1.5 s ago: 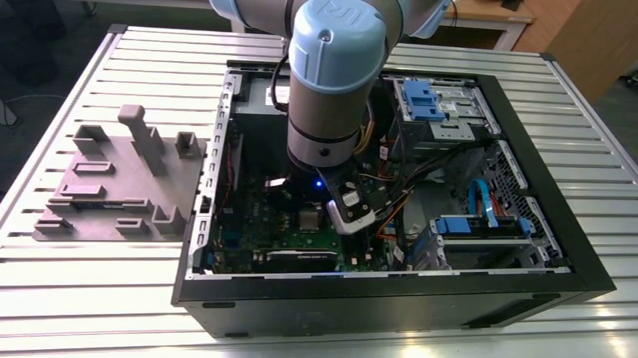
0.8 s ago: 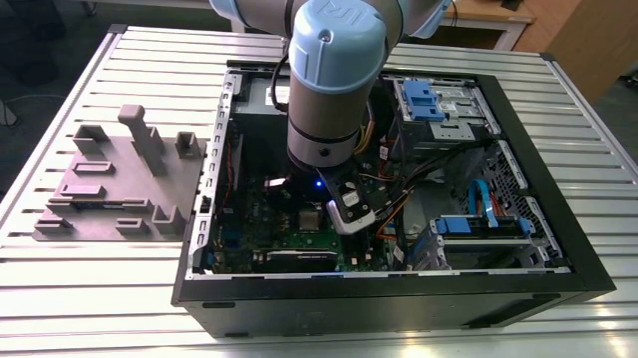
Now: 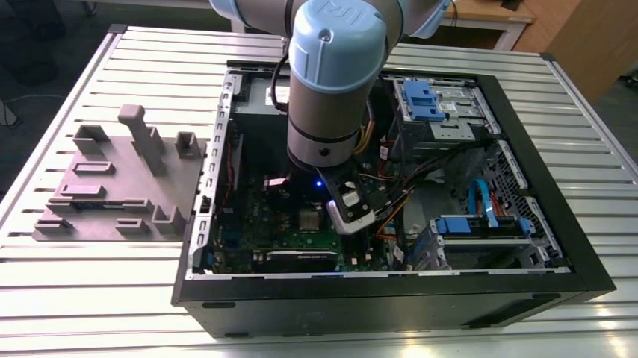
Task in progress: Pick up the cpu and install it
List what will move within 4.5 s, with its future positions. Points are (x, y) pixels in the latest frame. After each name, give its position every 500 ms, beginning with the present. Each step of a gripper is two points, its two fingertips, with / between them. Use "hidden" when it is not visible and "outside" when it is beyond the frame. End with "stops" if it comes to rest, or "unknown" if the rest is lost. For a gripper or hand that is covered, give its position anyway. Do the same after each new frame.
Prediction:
gripper: (325, 224)/(297, 223) (325, 222)/(297, 222) (325, 221)/(298, 220) (319, 220)/(303, 220) (313, 219)/(309, 219) (311, 219)/(311, 219) stops

